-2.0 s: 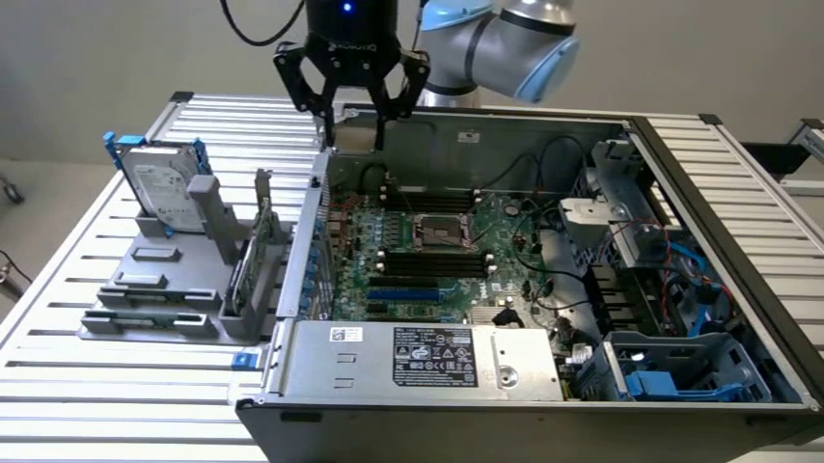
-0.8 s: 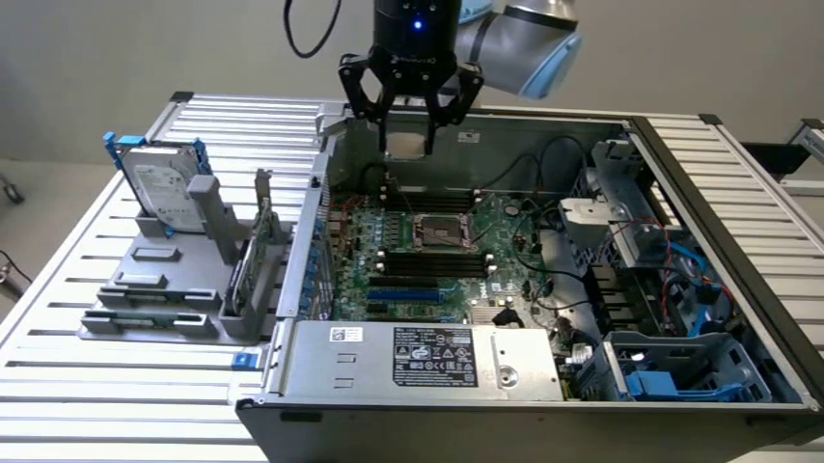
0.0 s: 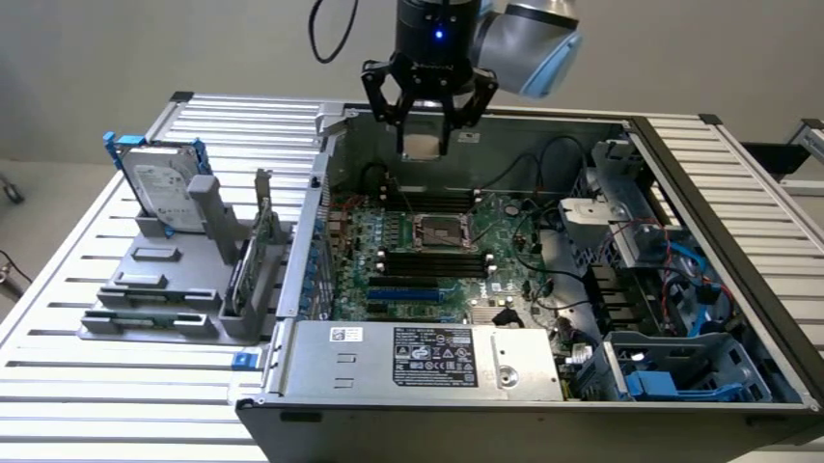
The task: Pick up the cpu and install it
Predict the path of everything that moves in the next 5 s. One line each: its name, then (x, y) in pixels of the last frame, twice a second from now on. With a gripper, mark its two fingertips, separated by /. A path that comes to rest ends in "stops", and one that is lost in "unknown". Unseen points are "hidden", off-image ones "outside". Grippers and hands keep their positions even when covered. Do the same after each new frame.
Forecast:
square silver CPU: (421, 148) (430, 150) (440, 156) (447, 162) (447, 168) (447, 174) (448, 179) stops
gripper: (440, 151)/(402, 149) (448, 153)/(411, 151) (457, 159)/(421, 157) (464, 165)/(428, 163) (467, 171)/(432, 169) (466, 176)/(431, 175) (465, 181)/(431, 180) stops

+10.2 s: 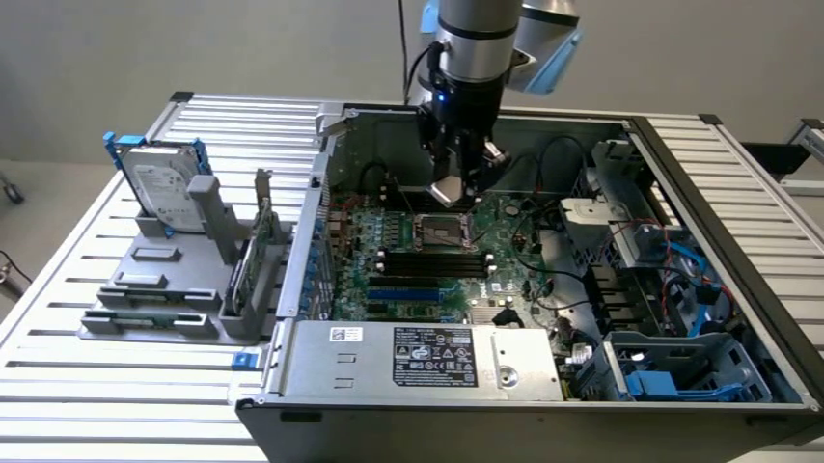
square silver CPU: (448, 192) (448, 194) (448, 195) (448, 197) (448, 199) (448, 200) (448, 202) (448, 205) (447, 207) stops
gripper: (465, 201)/(442, 182) (464, 204)/(443, 184) (463, 206)/(445, 185) (461, 209)/(446, 187) (460, 212)/(448, 190) (459, 215)/(449, 192) (457, 218)/(451, 194) (456, 220)/(452, 197) (454, 223)/(452, 200) (450, 226)/(448, 203) (449, 228)/(448, 204)

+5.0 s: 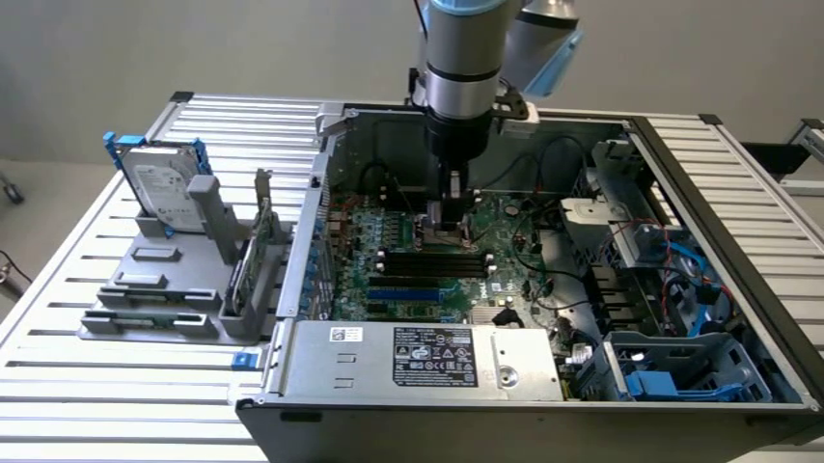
square silver CPU: (444, 212) (443, 216) (442, 219) (442, 221) (441, 223) stops
gripper: (449, 228)/(448, 204) (446, 231)/(445, 208) (445, 234)/(444, 210) (446, 236)/(444, 213) (445, 238)/(444, 214) stops

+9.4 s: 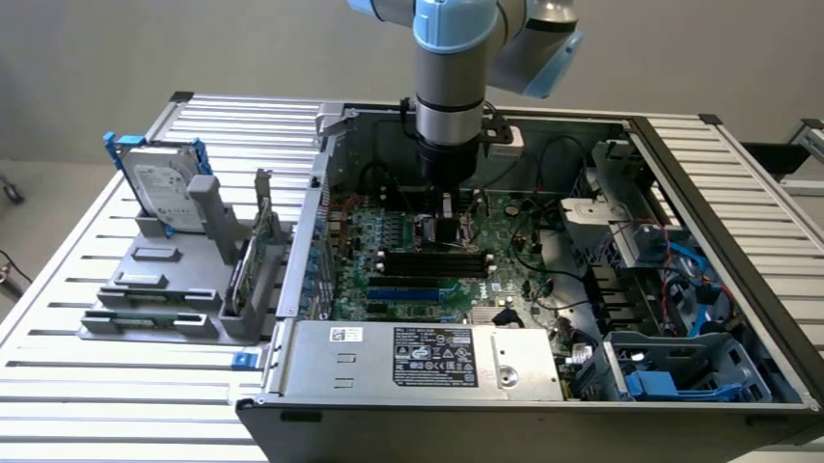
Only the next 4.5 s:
gripper: (444, 247)/(442, 222) (444, 244)/(442, 219) (445, 243)/(442, 217) (445, 241)/(442, 216) (445, 238)/(443, 213) (443, 233)/(442, 216) (438, 225)/(437, 217) (437, 218)/(436, 217) (437, 213)/(437, 213) (431, 211)/(431, 211)

